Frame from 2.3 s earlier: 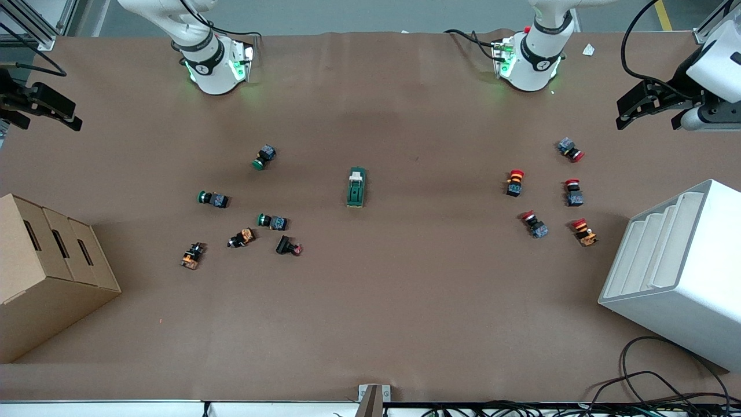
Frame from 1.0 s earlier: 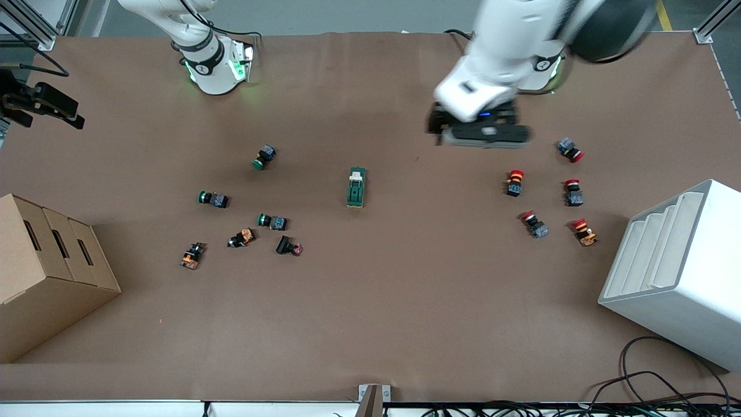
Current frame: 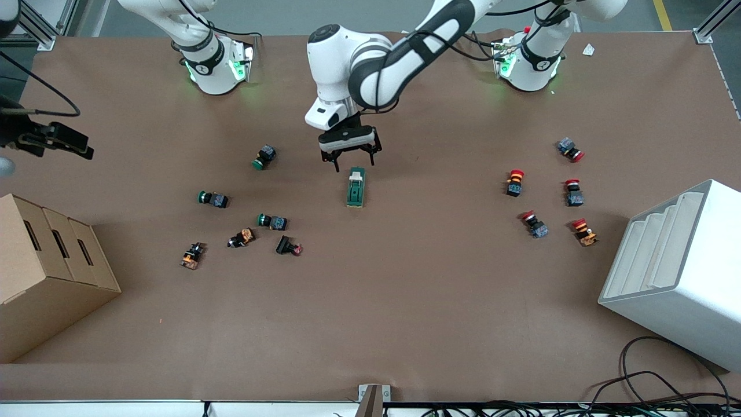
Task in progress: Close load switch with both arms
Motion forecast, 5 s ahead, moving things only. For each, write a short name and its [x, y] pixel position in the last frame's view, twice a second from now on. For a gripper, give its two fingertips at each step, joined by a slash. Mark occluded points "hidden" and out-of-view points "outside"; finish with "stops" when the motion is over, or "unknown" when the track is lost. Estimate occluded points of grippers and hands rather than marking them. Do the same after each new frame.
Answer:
robot's right gripper: [44, 152]/[90, 155] [87, 167]/[129, 173] [150, 184]/[184, 197] [243, 182]/[269, 200] [290, 171]/[312, 188] [324, 168]/[344, 185] [339, 171]/[357, 187] [347, 172]/[364, 187] [354, 174]/[371, 190] [355, 175]/[371, 191] [356, 185]/[372, 203]

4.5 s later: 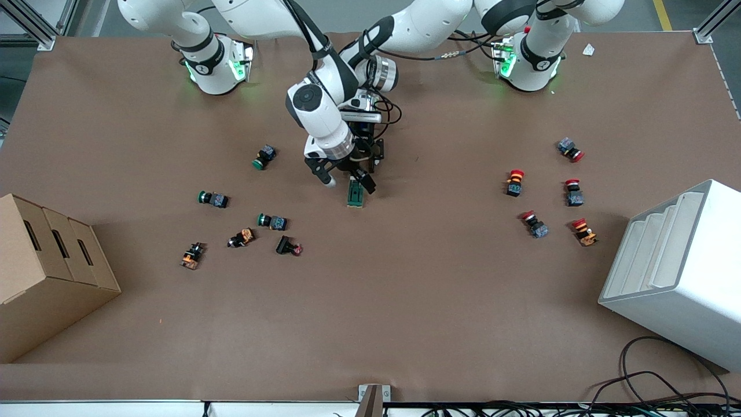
white load switch lever: [355, 181] [355, 187] [354, 193] [354, 199] stops
robot's left gripper: [345, 170]/[372, 173] [345, 170]/[372, 173] [345, 170]/[372, 173] [345, 170]/[372, 173] [345, 170]/[372, 173] [345, 170]/[372, 172] [342, 165]/[370, 163] [330, 170]/[360, 161] [351, 194]/[383, 181] [412, 227]/[449, 210] [471, 234]/[514, 219]
robot's right gripper: [355, 175]/[371, 191] [356, 186]/[371, 205] [356, 191]/[372, 210] [356, 200]/[371, 219] [357, 207]/[373, 226] [324, 221]/[344, 240] [213, 218]/[244, 228] [101, 198]/[142, 203] [30, 181]/[74, 188] [30, 184]/[75, 190] [38, 184]/[83, 189]

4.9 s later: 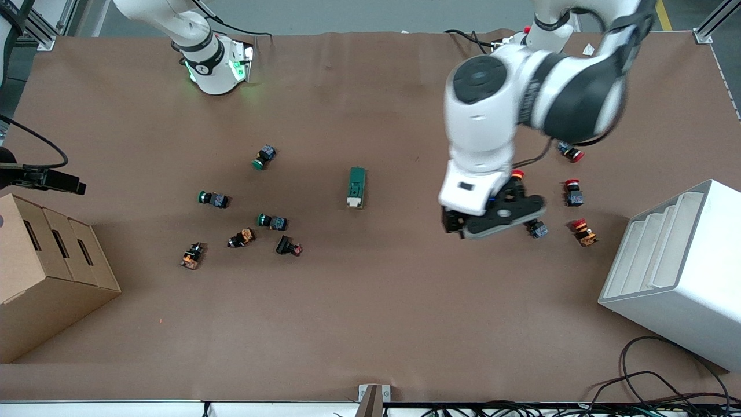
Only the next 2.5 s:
robot's left gripper: [464, 235]/[505, 220] [558, 214]/[607, 203] [609, 179]/[662, 175] [625, 145]/[678, 146] [610, 136]/[660, 138] [619, 131]/[670, 133]
robot's right gripper: [36, 184]/[82, 189] [41, 179]/[87, 183] [38, 167]/[83, 170] [39, 152]/[85, 155] [32, 137]/[80, 139] [24, 123]/[73, 125]

